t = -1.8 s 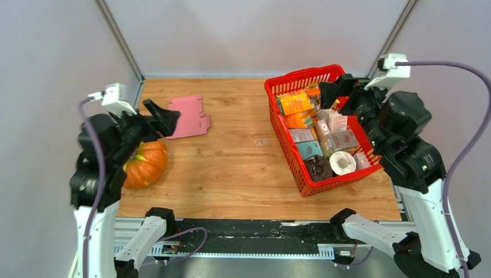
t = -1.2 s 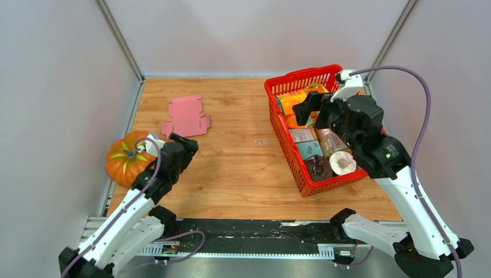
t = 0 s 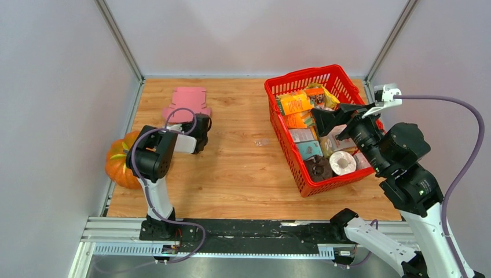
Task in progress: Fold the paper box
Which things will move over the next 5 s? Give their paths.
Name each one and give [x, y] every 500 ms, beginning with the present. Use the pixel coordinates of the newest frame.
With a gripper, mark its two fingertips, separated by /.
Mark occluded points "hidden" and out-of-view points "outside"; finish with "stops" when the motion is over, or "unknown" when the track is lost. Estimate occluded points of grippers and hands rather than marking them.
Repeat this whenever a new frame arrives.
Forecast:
pink paper box: [187, 108] [190, 118] [193, 131] [211, 159] [203, 178] [201, 179] [200, 177] [210, 144] [222, 146] [229, 150] [232, 156]
robot's left gripper: [190, 121]/[190, 121] [171, 92]/[171, 92] [172, 140]/[172, 140] [192, 160]/[192, 160] [195, 164]/[195, 164] [194, 167]/[194, 167] [194, 167]/[194, 167] [163, 147]/[179, 154] [187, 143]/[201, 149] [211, 146]/[211, 146] [215, 152]/[215, 152]
robot's right gripper: [312, 109]/[338, 104] [290, 111]/[315, 96] [251, 133]/[261, 106] [205, 131]/[204, 104] [211, 152]/[207, 126] [206, 162]/[201, 140] [210, 168]/[208, 158] [227, 141]/[227, 141] [244, 146]/[244, 146] [250, 147]/[250, 147] [241, 134]/[240, 133]

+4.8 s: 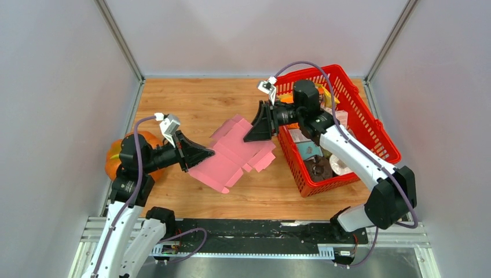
pink paper box: [232, 154] [232, 159] [231, 165] [228, 164] [224, 162] [221, 163] [216, 165] [213, 164] [223, 167] [239, 174] [244, 176]
robot's left gripper: [214, 151]/[214, 151] [210, 141]/[216, 149] [219, 112]/[220, 114] [227, 116]/[227, 116] [222, 117]/[222, 117] [228, 124]/[228, 124] [230, 123]/[230, 123] [226, 117]/[226, 117] [208, 118]/[213, 120] [222, 153]/[224, 157] [222, 164]/[222, 170]
robot's right gripper: [244, 139]/[243, 136] [240, 136]/[240, 136] [237, 145]/[237, 145] [235, 145]/[235, 144] [230, 144]/[230, 143] [229, 142]/[229, 142] [226, 142]/[226, 142] [220, 138]/[220, 138] [230, 143]/[230, 143] [246, 150]/[246, 150] [249, 151]/[249, 151]

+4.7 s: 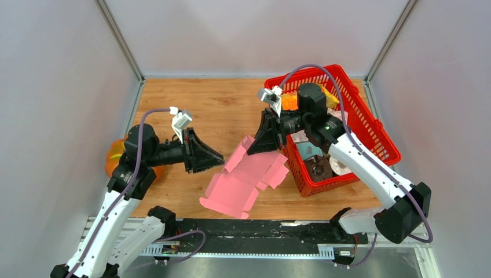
pink paper box: [244, 177] [244, 176] [244, 175] [243, 172] [240, 168] [235, 168] [232, 167] [229, 165] [229, 162] [228, 159] [224, 160]
robot's left gripper: [223, 158]/[224, 161] [222, 165]/[222, 170] [226, 164]/[226, 167] [225, 167]/[225, 167] [194, 152]/[203, 166] [207, 140]/[217, 152] [212, 138]/[217, 142] [216, 146]/[216, 146] [211, 152]/[211, 152] [208, 150]/[208, 150] [206, 150]/[206, 150]
robot's right gripper: [247, 151]/[247, 151] [249, 151]/[249, 151] [248, 152]/[248, 152] [245, 151]/[245, 151] [239, 140]/[239, 140] [233, 144]/[233, 144] [231, 144]/[231, 144] [232, 145]/[239, 138] [240, 125]/[257, 133] [233, 126]/[240, 140] [227, 133]/[230, 141]

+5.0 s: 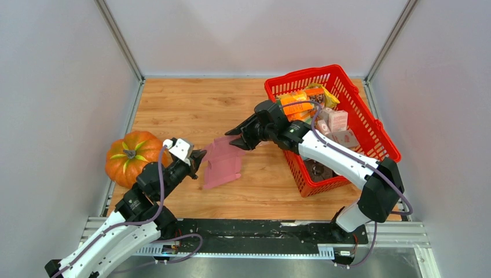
pink paper box: [224, 160] [224, 160] [224, 160] [223, 160] [222, 160] [218, 156] [213, 144] [226, 159] [239, 173] [231, 166] [228, 158]
robot's left gripper: [206, 150]/[206, 150] [205, 150]/[205, 150] [204, 150]/[204, 150] [205, 151]/[205, 151] [204, 151]/[204, 151] [204, 152]/[204, 152] [183, 159]/[194, 162] [169, 160]/[179, 160] [173, 161]/[182, 162] [190, 170]/[195, 170] [195, 169]/[199, 169]
robot's right gripper: [226, 134]/[230, 141] [226, 134]/[229, 141] [225, 133]/[229, 140] [226, 129]/[230, 136] [223, 132]/[226, 138] [223, 136]/[223, 136] [214, 140]/[214, 140] [231, 146]/[231, 146] [235, 163]/[235, 163] [217, 149]/[217, 149] [215, 149]/[215, 149]

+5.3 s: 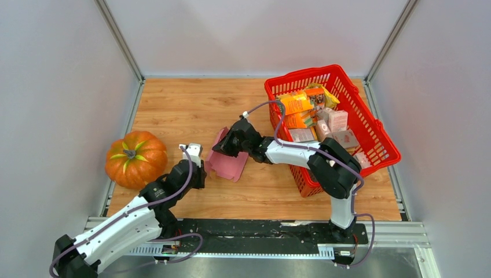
pink paper box: [227, 157] [228, 157] [228, 158] [228, 159] [228, 159] [228, 158] [227, 161] [224, 169] [209, 152] [197, 142] [196, 140]
robot's left gripper: [202, 172]/[205, 173] [205, 168]/[212, 169] [206, 163]/[212, 164] [207, 161]/[210, 161] [205, 157]/[205, 157] [204, 154]/[205, 154] [205, 155]/[205, 155] [205, 154]/[205, 154] [189, 133]/[189, 133] [175, 125]/[175, 125] [171, 125]/[171, 125]
robot's right gripper: [214, 147]/[214, 147] [215, 148]/[215, 148] [215, 149]/[215, 149] [216, 149]/[216, 149] [217, 150]/[217, 150] [217, 158]/[217, 158] [228, 152]/[238, 156] [252, 158]/[268, 148] [244, 120]/[258, 115] [209, 123]/[218, 121] [205, 119]/[214, 119]

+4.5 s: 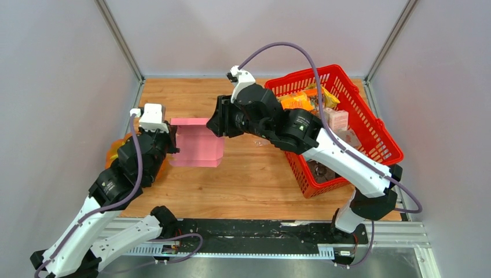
robot's right gripper: [209, 123]/[218, 121] [205, 119]/[214, 119] [204, 114]/[207, 115] [213, 117]/[221, 119] [234, 126]/[236, 126] [228, 122]/[228, 122] [222, 121]/[222, 121] [212, 118]/[212, 118] [221, 131]/[223, 129] [219, 127]/[224, 124] [219, 125]/[226, 122]

